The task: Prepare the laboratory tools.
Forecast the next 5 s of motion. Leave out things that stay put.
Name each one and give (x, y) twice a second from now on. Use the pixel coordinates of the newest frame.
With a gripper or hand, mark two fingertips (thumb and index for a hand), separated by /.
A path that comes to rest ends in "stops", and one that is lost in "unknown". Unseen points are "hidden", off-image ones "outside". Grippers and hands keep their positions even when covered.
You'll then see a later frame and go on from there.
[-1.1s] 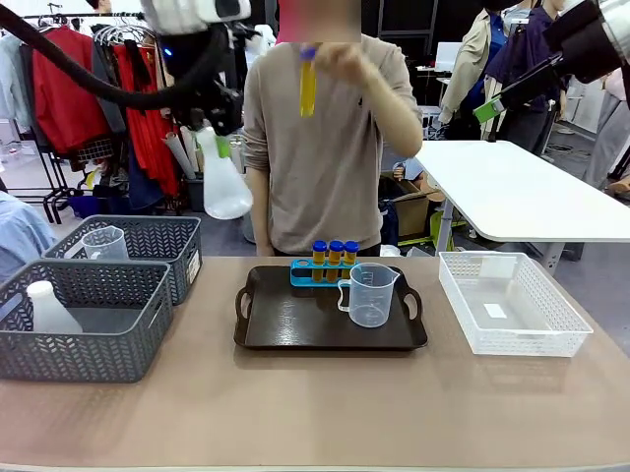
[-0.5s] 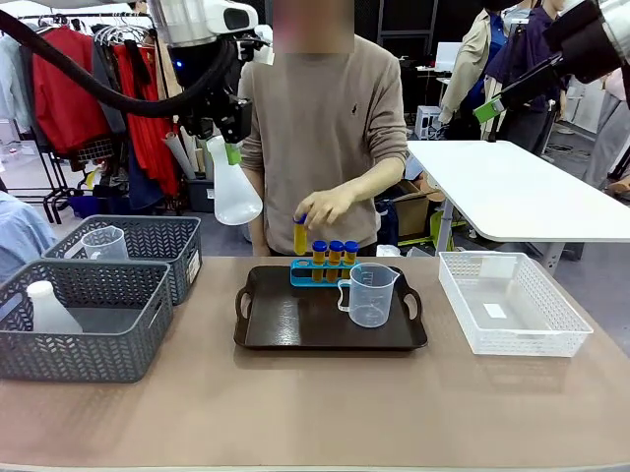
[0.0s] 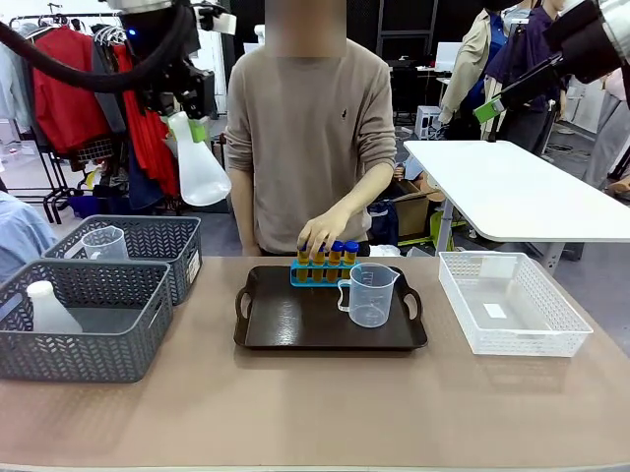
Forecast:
white conical flask: (200, 165) (188, 163) (227, 184) (266, 206) (293, 236) (292, 271) (297, 294) (299, 301) stops
human hand: (308, 244)/(299, 247) (367, 196)/(390, 216) outside outside outside outside outside outside outside outside outside
robot's left gripper: (201, 141)/(183, 138) (186, 138)/(168, 136) (194, 141)/(176, 139) (270, 184)/(255, 179) (297, 218)/(284, 212) (297, 256)/(287, 248) (302, 278)/(293, 270) (304, 286)/(295, 278) (304, 286)/(294, 277) (307, 285)/(288, 267) (309, 277)/(288, 260)

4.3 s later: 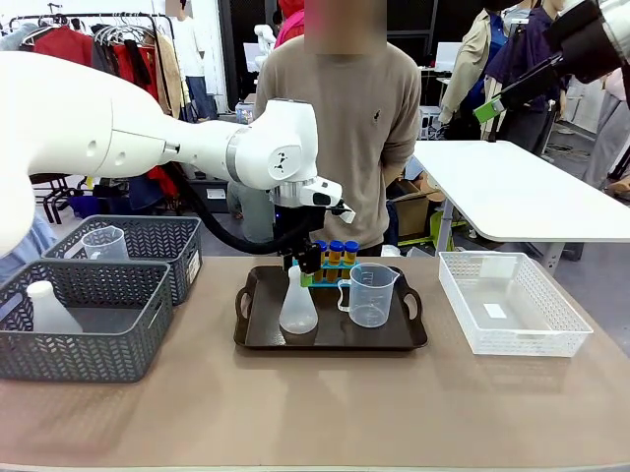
robot's left gripper: (306, 285)/(291, 271) (308, 280)/(287, 262) (311, 277)/(289, 260) (311, 277)/(289, 261) (309, 264)/(288, 248) (280, 195)/(259, 186) (223, 146)/(201, 140) (211, 117)/(191, 117) (210, 107)/(196, 101) stops

